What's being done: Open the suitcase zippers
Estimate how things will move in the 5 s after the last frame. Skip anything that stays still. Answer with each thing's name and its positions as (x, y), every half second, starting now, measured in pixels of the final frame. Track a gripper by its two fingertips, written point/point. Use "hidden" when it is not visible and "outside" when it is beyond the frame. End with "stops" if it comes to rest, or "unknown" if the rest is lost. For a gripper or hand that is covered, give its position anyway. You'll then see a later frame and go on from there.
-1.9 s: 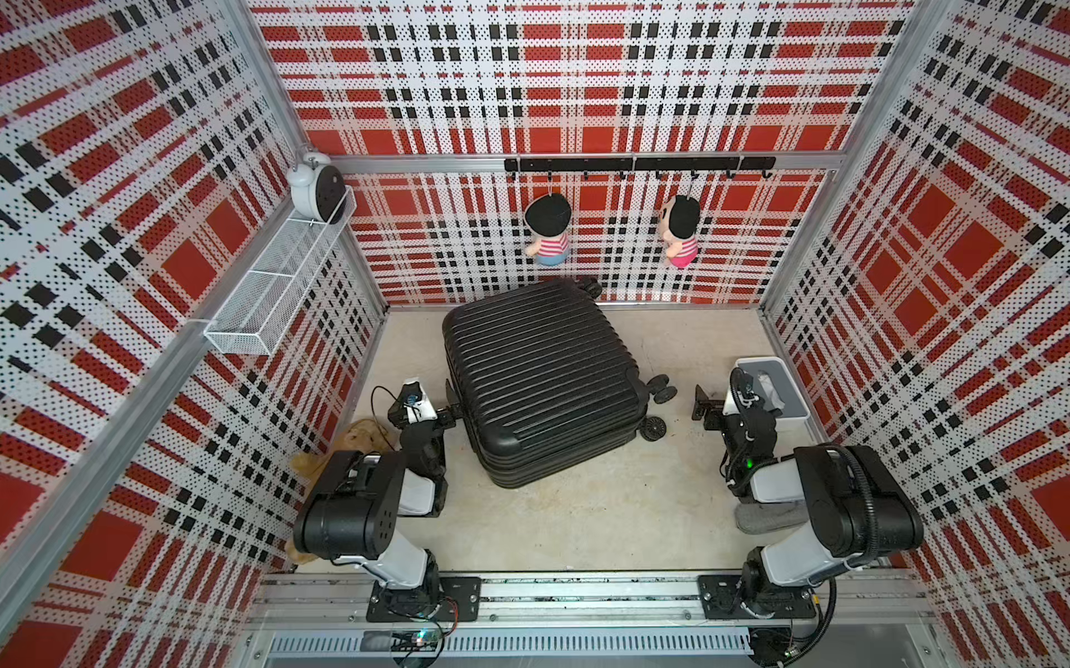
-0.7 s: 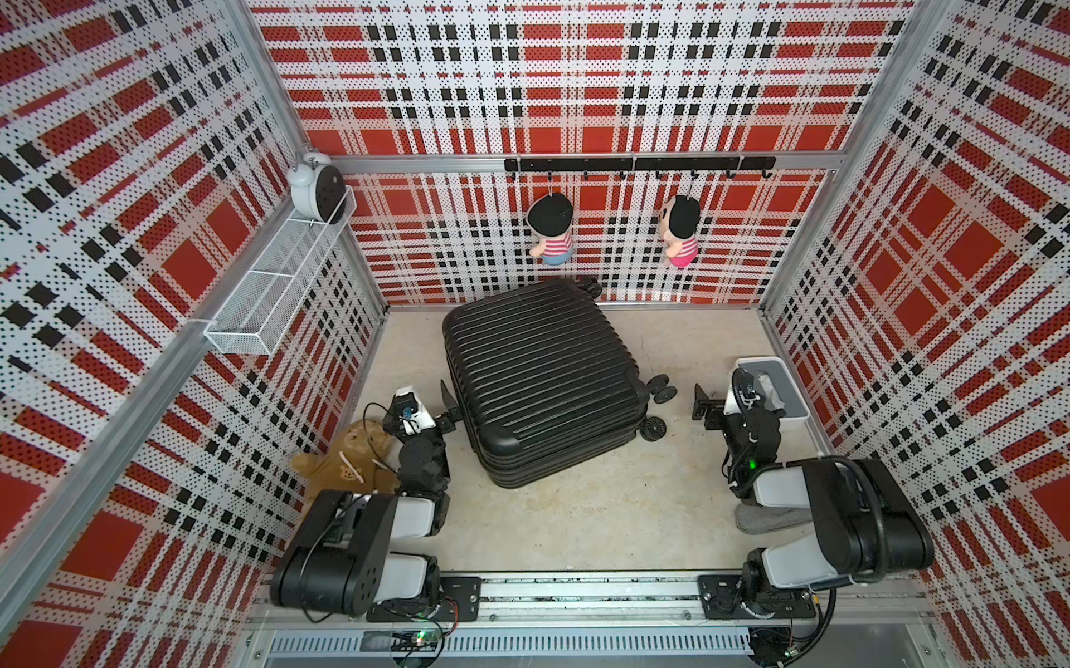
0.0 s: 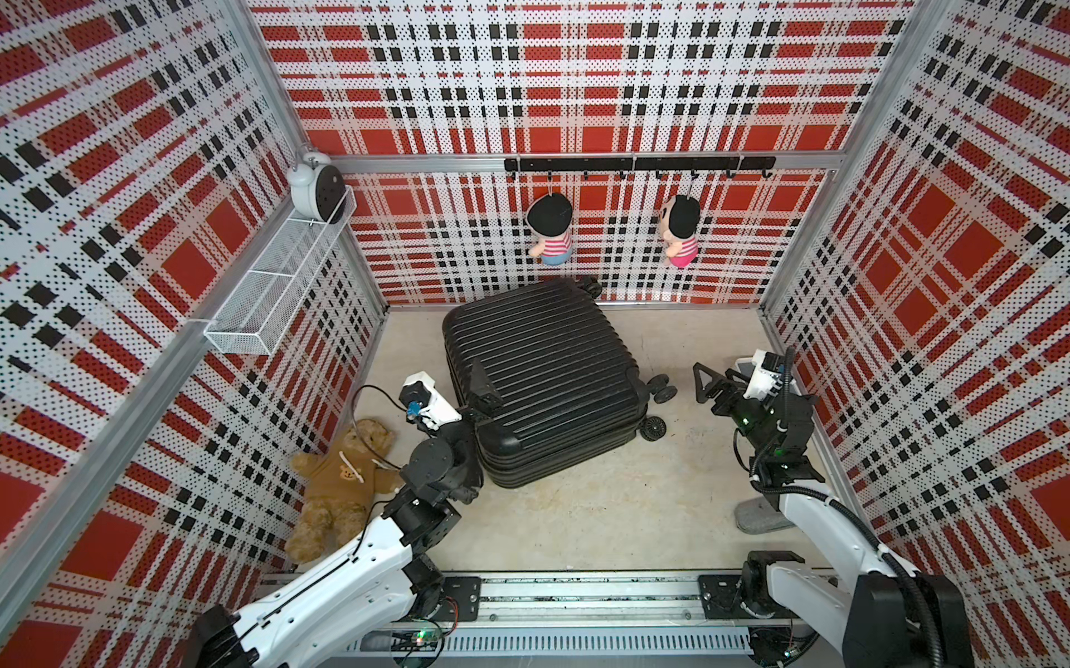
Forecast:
black ribbed suitcase: (543, 381) (543, 381) (500, 372) stops
robot's left gripper: (430, 378)/(478, 360) (429, 393)/(463, 370) (484, 396)/(526, 381) (445, 391)/(483, 370) (467, 386)/(507, 369) (528, 397)/(570, 386) (497, 389)/(534, 373) (493, 390)/(529, 373) (491, 391)/(527, 374) (490, 392)/(526, 375) (480, 394)/(517, 376)
robot's right gripper: (698, 365)/(728, 372) (636, 374)/(653, 375) (573, 382)/(592, 376) (630, 408)/(658, 398) (622, 424)/(644, 413) (605, 424)/(620, 411) (593, 426)/(607, 410) (593, 416)/(602, 406) (591, 415)/(599, 407) (590, 417)/(595, 411) (593, 417)/(594, 416)

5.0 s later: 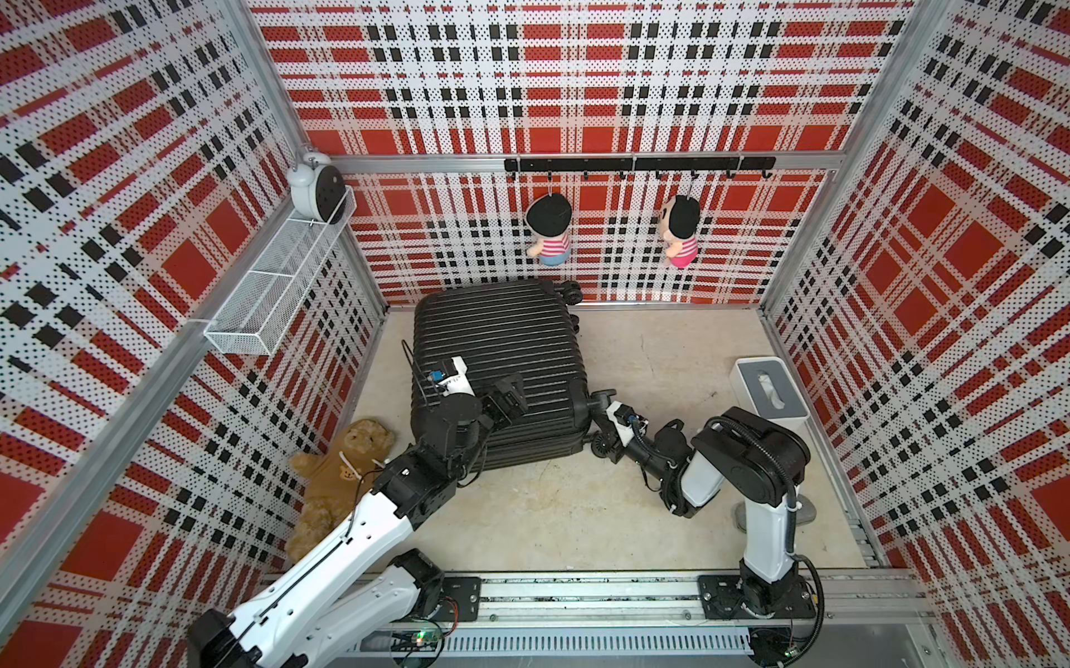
black ribbed suitcase: (498, 374) (499, 375) (500, 376) (500, 376) (507, 375) (520, 374) (530, 374) (538, 374) (544, 374) (557, 373) (577, 369)
robot's left gripper: (481, 394)/(518, 376) (443, 396)/(481, 373) (378, 402)/(414, 370) (406, 412)/(437, 385) (422, 409)/(453, 385) (441, 407)/(474, 386) (455, 410)/(489, 390) (462, 411)/(496, 393) (470, 414)/(503, 396) (487, 418)/(519, 402) (522, 420)/(555, 406)
robot's right gripper: (592, 416)/(594, 415) (595, 431)/(597, 430) (594, 438)/(595, 436) (592, 439)/(593, 437) (599, 440)/(601, 438) (609, 438)/(610, 437) (618, 436)/(619, 435) (621, 442)/(623, 441) (601, 451)/(602, 449) (583, 457)/(584, 455) (590, 455)/(591, 453)

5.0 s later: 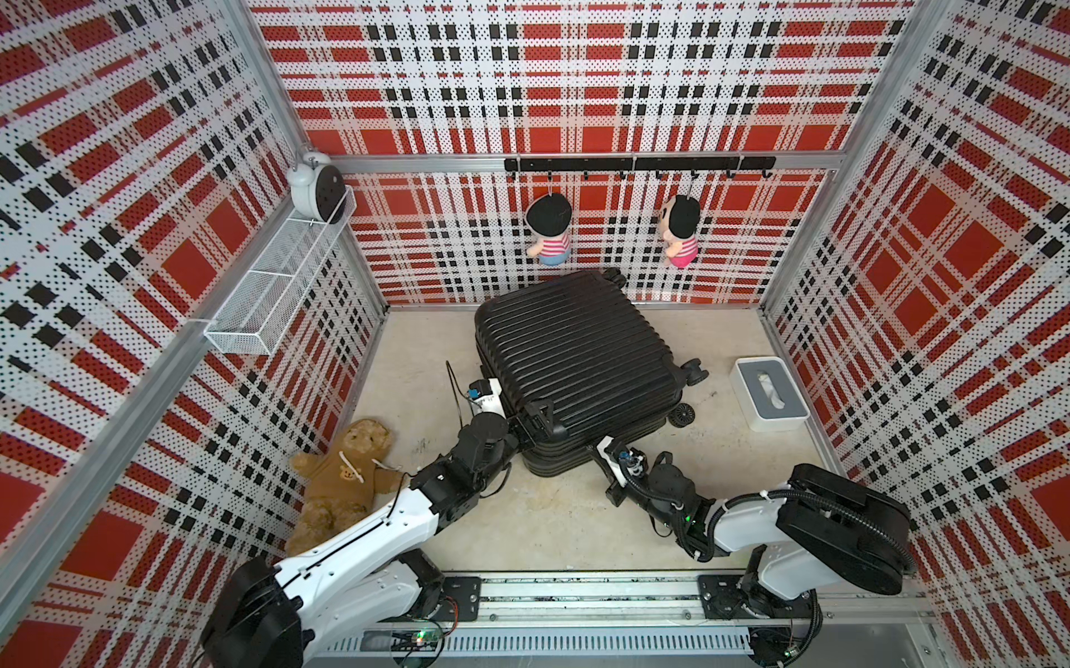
robot's left gripper: (522, 420)/(555, 406) (515, 417)/(547, 403) (468, 420)/(487, 403) (482, 412)/(491, 398) (493, 396)/(499, 386) (493, 392)/(498, 383) (496, 387)/(498, 383) (483, 415)/(487, 410) stops
robot's right gripper: (590, 455)/(591, 453) (593, 456)/(594, 454) (592, 456)/(594, 455) (591, 457)/(593, 455) (591, 457)/(593, 456) (592, 458)/(593, 456) (592, 458)/(593, 457) (597, 457)/(599, 455) (596, 470)/(598, 468) (578, 482)/(580, 480) (563, 483)/(564, 481)

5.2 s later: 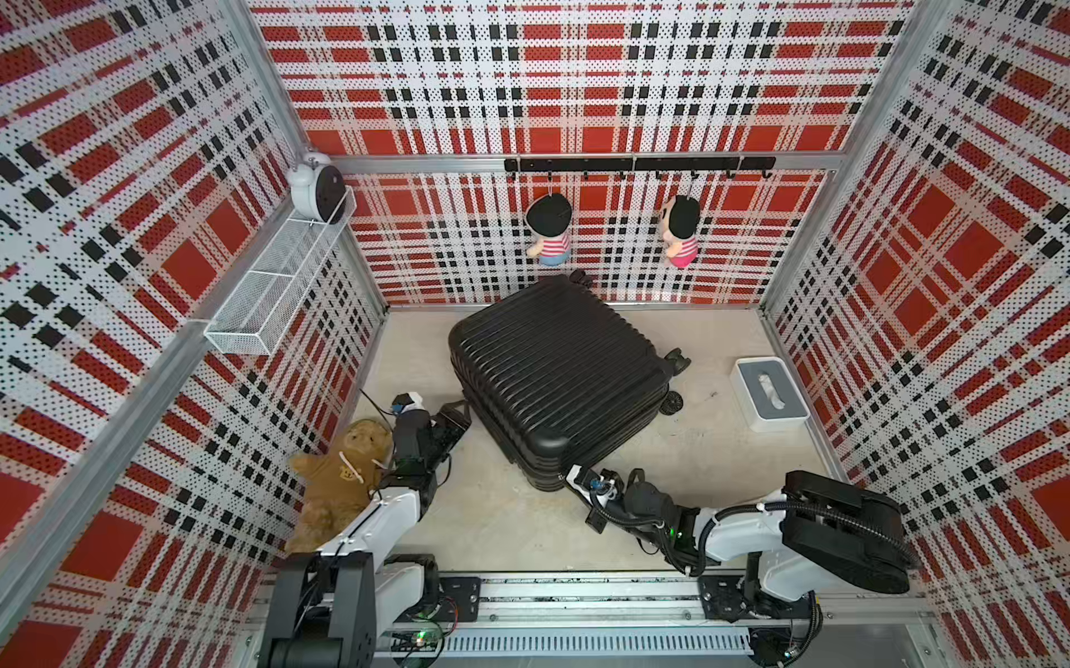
black ribbed suitcase: (558, 379) (558, 379) (560, 381) (562, 384) (563, 384) (604, 366) (607, 364) (607, 364) (607, 364) (603, 363) (591, 362)
robot's left gripper: (455, 416)/(466, 402) (426, 341)/(437, 322) (462, 323)/(471, 308) (458, 342)/(467, 328) (447, 354)/(457, 340) (484, 380)/(496, 368) (497, 418)/(511, 404) (522, 421)/(529, 409) (535, 420)/(540, 410) (531, 421)/(532, 415) (543, 442)/(544, 437)
robot's right gripper: (563, 484)/(564, 482) (564, 485)/(565, 483) (569, 487)/(570, 485) (554, 497)/(555, 495) (553, 492)/(554, 490) (615, 470)/(617, 469) (615, 467)/(617, 465) (614, 466)/(616, 465) (614, 464)/(616, 463) (614, 463)/(615, 461) (618, 448)/(619, 446)

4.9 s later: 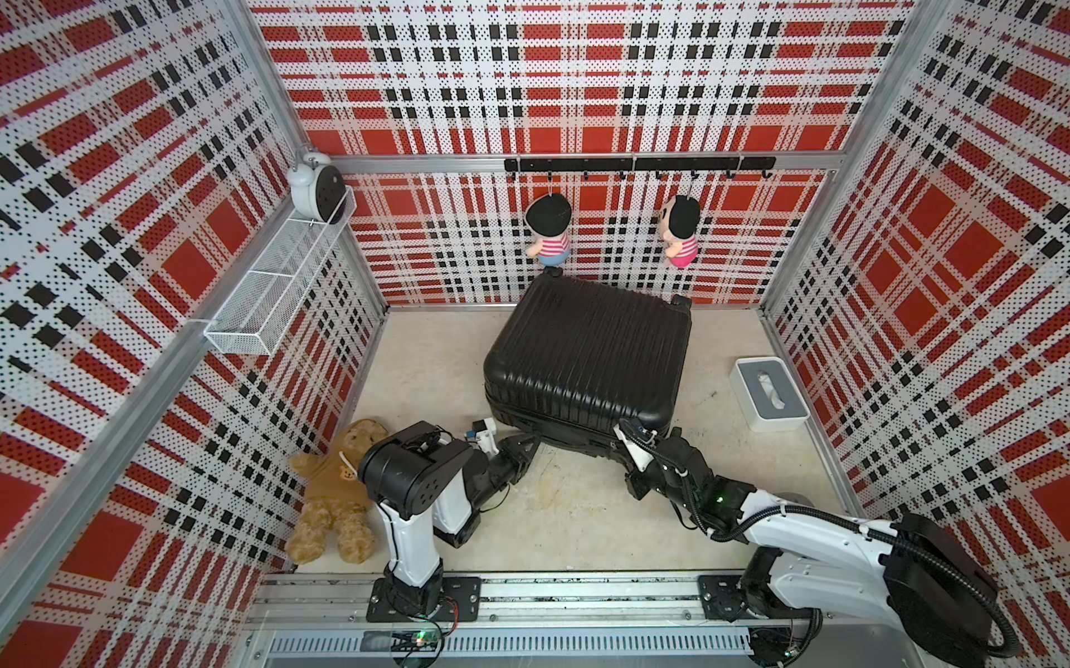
black ribbed suitcase: (590, 362) (598, 362) (611, 361) (612, 361) (612, 361) (628, 363) (653, 366) stops
robot's left gripper: (539, 440)/(541, 435) (568, 447)/(571, 442) (595, 458)/(607, 452) (541, 430)/(565, 422) (497, 364)/(519, 348) (515, 358)/(533, 348) (556, 388)/(573, 381) (521, 396)/(535, 385) (536, 384)/(546, 374) (532, 333)/(538, 321) (550, 333)/(555, 321)

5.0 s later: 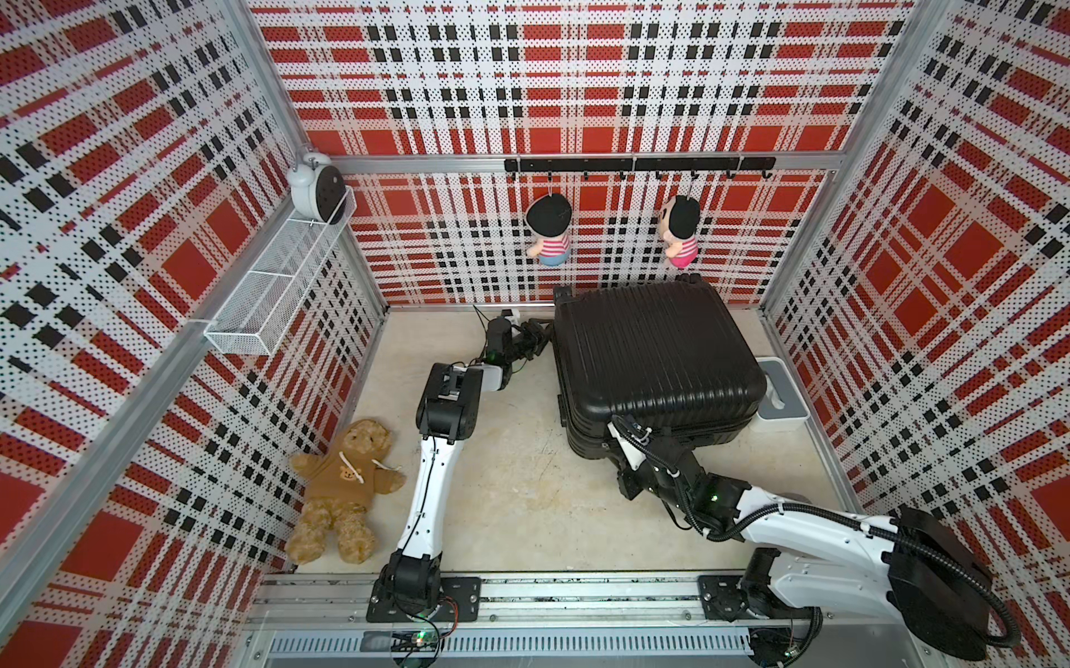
black ribbed suitcase: (655, 366) (652, 367) (649, 369) (607, 367) (585, 369) (583, 371) (585, 372) (595, 371) (619, 366) (642, 365) (652, 367)
robot's left gripper: (552, 332)/(556, 321) (553, 327)/(554, 321) (538, 332)/(539, 329) (491, 355)/(492, 352) (467, 383)/(468, 379) (466, 391)/(467, 388) (467, 392)/(468, 389) (471, 398)/(472, 395) (503, 426)/(505, 423) (546, 452)/(549, 449) (557, 458)/(560, 455)
robot's right gripper: (607, 453)/(609, 451) (607, 453)/(609, 452) (606, 457)/(608, 456) (601, 461)/(603, 460) (615, 459)/(617, 458) (620, 465)/(621, 464) (603, 476)/(604, 475) (593, 470)/(594, 468) (623, 454)/(624, 453) (633, 453)/(635, 452) (638, 455)/(640, 454)

